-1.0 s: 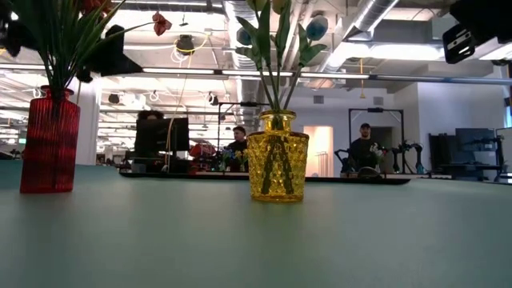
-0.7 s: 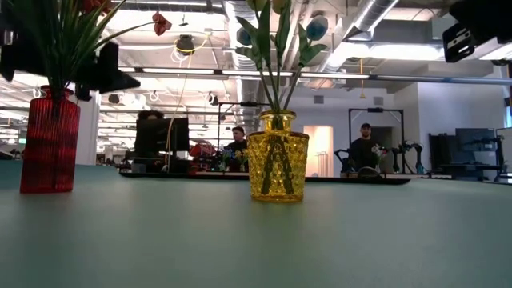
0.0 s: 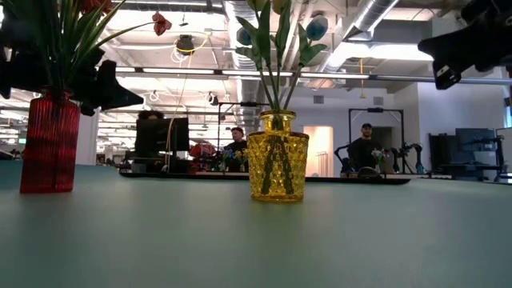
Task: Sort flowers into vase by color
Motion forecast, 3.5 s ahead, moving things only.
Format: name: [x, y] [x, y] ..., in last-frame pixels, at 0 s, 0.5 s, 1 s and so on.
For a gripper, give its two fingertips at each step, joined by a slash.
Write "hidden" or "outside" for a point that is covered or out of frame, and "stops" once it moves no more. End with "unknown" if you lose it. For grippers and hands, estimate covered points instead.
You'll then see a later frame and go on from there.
robot's left gripper: [143, 102]/[143, 102] [145, 104]/[145, 104] [146, 103]/[146, 103] [140, 108]/[140, 108] [134, 122]/[134, 122] stops
robot's right gripper: [420, 45]/[420, 45] [424, 53]/[424, 53] [421, 56]/[421, 57] [422, 66]/[418, 69] stops

